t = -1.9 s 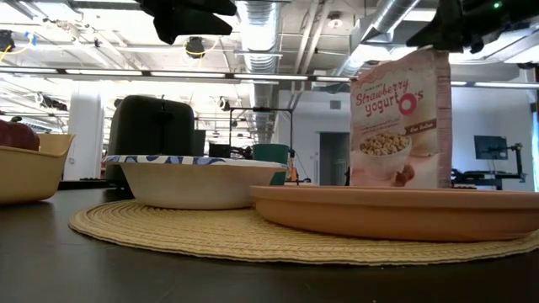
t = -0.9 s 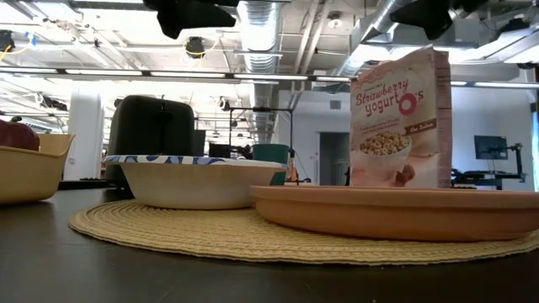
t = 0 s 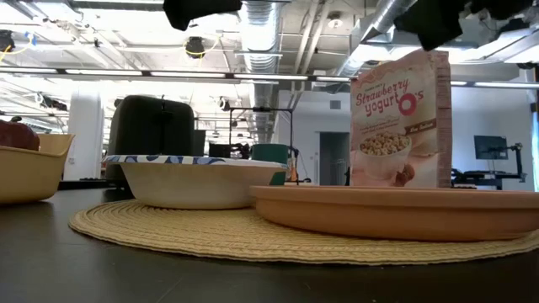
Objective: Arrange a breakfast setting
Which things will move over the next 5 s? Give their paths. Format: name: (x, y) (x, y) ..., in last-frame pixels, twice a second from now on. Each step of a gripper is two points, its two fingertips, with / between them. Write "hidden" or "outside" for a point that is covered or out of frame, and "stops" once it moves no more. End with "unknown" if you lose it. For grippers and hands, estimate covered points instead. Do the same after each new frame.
bagel half: hidden hidden hidden hidden hidden hidden hidden hidden (165, 111) (170, 103) (173, 99)
left gripper: (242, 6)/(244, 0) (229, 39)/(230, 3) (207, 48)/(218, 27) (175, 52)/(202, 53) (161, 85)/(186, 90) (149, 96)/(175, 101) (155, 104)/(175, 109) (159, 105)/(168, 107) (161, 99)/(171, 103) (172, 79)/(182, 82) (178, 72)/(189, 75)
right gripper: (392, 22)/(398, 16) (387, 39)/(392, 32) (385, 41)/(390, 35) stops

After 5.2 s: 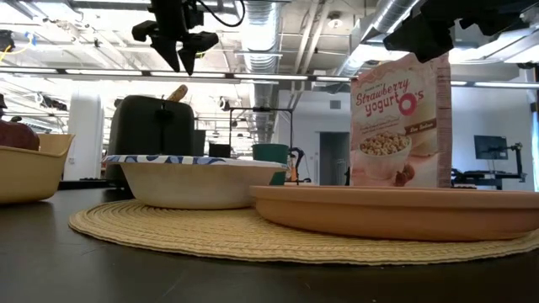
bagel half: (173, 99) (173, 99) (173, 99) (173, 97) (178, 88) (204, 72) (265, 46) (315, 25) (365, 64) (390, 117) (404, 145)
left gripper: (179, 72)/(190, 76) (174, 77)/(199, 85) (169, 86)/(189, 96) (167, 92)/(183, 101) (176, 81)/(186, 86) (202, 60)/(207, 63) (251, 22)/(257, 27) (291, 0)/(296, 3) (338, 40)/(344, 44) (360, 92)/(366, 98) (355, 119)/(361, 114)
right gripper: (382, 44)/(387, 37) (383, 45)/(387, 39) (383, 45)/(387, 39) (383, 45)/(387, 39) (383, 44)/(387, 38) (387, 35)/(392, 30) (399, 13)/(405, 11) (406, 0)/(413, 0) outside outside outside

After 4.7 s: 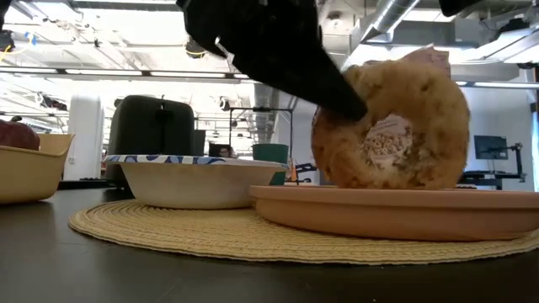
bagel half: (390, 132) (402, 158) (375, 189) stops
left gripper: (358, 108)/(364, 114) (345, 116)/(351, 107) (287, 81)/(294, 73) (182, 48)/(190, 44) (98, 33)/(110, 22) (38, 87)/(59, 77) (50, 88)/(65, 73) (46, 93)/(68, 78) (4, 93)/(41, 82) (0, 122)/(29, 118) (0, 128)/(37, 126)

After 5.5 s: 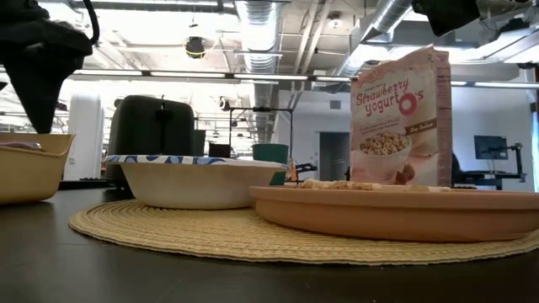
red apple: (12, 167) hidden hidden (35, 74) (175, 30) (235, 10) (243, 7) (251, 4) (255, 5) (269, 20) (314, 80)
left gripper: (0, 135)/(44, 134) (0, 168)/(27, 171) (0, 173)/(21, 175) (32, 72)/(49, 76) (172, 25)/(182, 22) (232, 6)/(240, 0) (240, 5)/(247, 0) (248, 3)/(253, 0) (250, 7)/(256, 0) (248, 23)/(253, 0) (243, 39)/(245, 1)
right gripper: (412, 7)/(416, 0) (412, 7)/(416, 0) (412, 7)/(416, 0) (412, 7)/(416, 0) (381, 12)/(386, 0) (344, 13)/(347, 0) (304, 12)/(303, 0) (263, 10)/(259, 0) (264, 7)/(260, 0) (278, 18)/(272, 10) (321, 75)/(317, 68)

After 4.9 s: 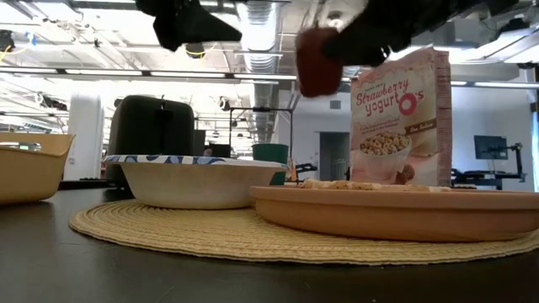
red apple: (319, 61) (296, 152) (314, 132) (321, 152) (318, 166) stops
left gripper: (242, 37)/(243, 0) (248, 45)/(249, 6) (244, 55)/(244, 18) (247, 55)/(249, 19) stops
right gripper: (325, 57)/(322, 49) (302, 146)/(297, 146) (321, 127)/(317, 125) (328, 146)/(323, 145) (326, 164)/(321, 164) (338, 150)/(340, 147) (350, 135)/(358, 130) (390, 102)/(406, 93) (499, 44)/(520, 32) outside outside

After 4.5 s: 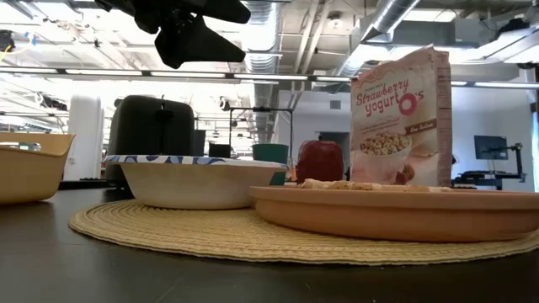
left gripper: (245, 57)/(250, 17) (245, 57)/(250, 17) (245, 57)/(250, 17) (245, 57)/(250, 17) (246, 57)/(251, 17) (246, 57)/(252, 17) (255, 44)/(260, 7) (264, 30)/(267, 0) (270, 9)/(272, 0) (275, 0)/(276, 0) outside

